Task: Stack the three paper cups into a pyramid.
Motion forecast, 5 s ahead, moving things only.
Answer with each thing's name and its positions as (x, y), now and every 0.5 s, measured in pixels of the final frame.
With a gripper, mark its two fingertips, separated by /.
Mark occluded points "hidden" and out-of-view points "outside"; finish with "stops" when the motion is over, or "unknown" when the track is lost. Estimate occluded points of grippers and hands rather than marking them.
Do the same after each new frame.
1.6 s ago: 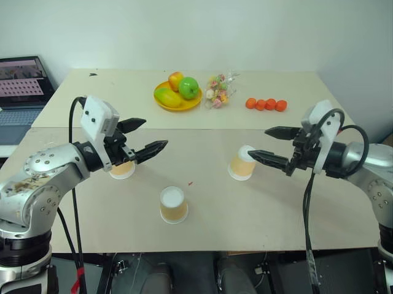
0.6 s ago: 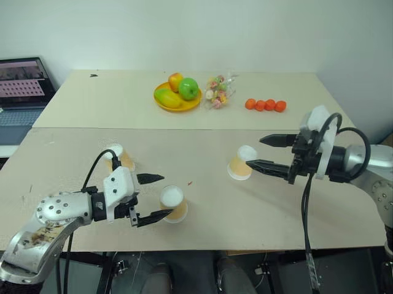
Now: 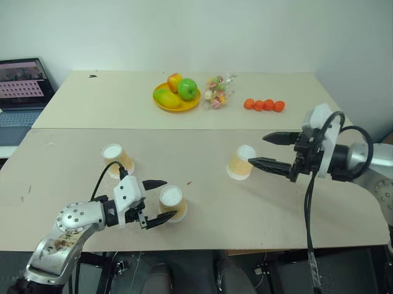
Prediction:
tan paper cup: (173, 204) (185, 191) (196, 178) (207, 171) (211, 175) stops
left gripper: (168, 183)/(178, 211) (181, 171)/(191, 194) (195, 158)/(204, 177) (208, 153)/(216, 169) (214, 150)/(222, 171) (201, 116)/(215, 139) (133, 84)/(154, 101) (78, 142)/(109, 150) (93, 166)/(120, 170) (100, 155)/(124, 160) (110, 144)/(130, 149)
right gripper: (262, 138)/(247, 160) (263, 138)/(247, 160) (264, 137)/(247, 159) (268, 136)/(249, 158) (270, 137)/(250, 157) (269, 136)/(250, 157) (261, 134)/(245, 155) (248, 128)/(238, 151) (248, 124)/(238, 146) (257, 122)/(245, 146) (265, 123)/(252, 146)

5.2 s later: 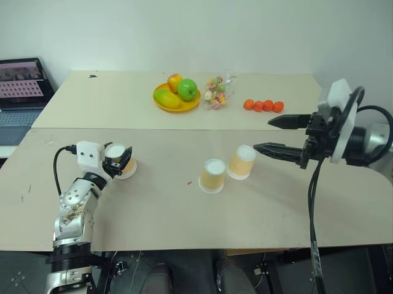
tan paper cup: (121, 162) (150, 170) (179, 178) (191, 178) (191, 177) (191, 176) (190, 176) (188, 176) stops
left gripper: (113, 142)/(132, 146) (149, 150)/(164, 161) (185, 159)/(195, 175) (198, 159)/(206, 176) (197, 157)/(209, 177) (200, 139)/(214, 163) (156, 97)/(178, 116) (131, 77)/(158, 93) (148, 90)/(171, 111) (157, 118)/(173, 144) (158, 134)/(171, 162)
right gripper: (267, 123)/(253, 146) (274, 123)/(257, 146) (281, 123)/(262, 146) (288, 124)/(268, 149) (290, 123)/(269, 147) (289, 123)/(268, 147) (298, 141)/(278, 162) (288, 156)/(269, 172) (268, 152)/(252, 168) (258, 149)/(243, 164) (252, 147)/(238, 161)

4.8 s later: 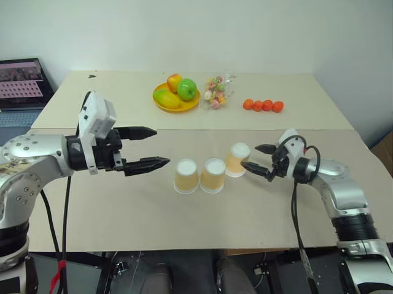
tan paper cup: (237, 160) (237, 160) (237, 159) (237, 141) (217, 113) (205, 146) (203, 148) (200, 144) (196, 152) (197, 156) (196, 159)
left gripper: (158, 132)/(171, 160) (158, 137)/(171, 164) (158, 142)/(171, 169) (154, 146)/(167, 173) (153, 162)/(165, 188) (161, 159)/(173, 185) (169, 157)/(182, 184) (173, 158)/(186, 184) (173, 156)/(184, 183) (171, 155)/(182, 183) (171, 154)/(181, 182)
right gripper: (254, 148)/(240, 163) (248, 145)/(234, 159) (242, 142)/(227, 156) (243, 121)/(228, 138) (223, 87)/(205, 110) (208, 123)/(192, 143) (204, 124)/(189, 146) (202, 120)/(186, 143) (197, 127)/(181, 151) (197, 131)/(182, 155) (195, 134)/(182, 159)

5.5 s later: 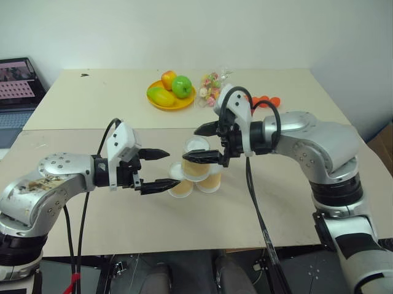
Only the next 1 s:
left gripper: (170, 154)/(181, 181) (170, 155)/(181, 181) (161, 140)/(173, 165)
right gripper: (193, 132)/(182, 156) (195, 127)/(182, 150) (226, 78)/(211, 98)

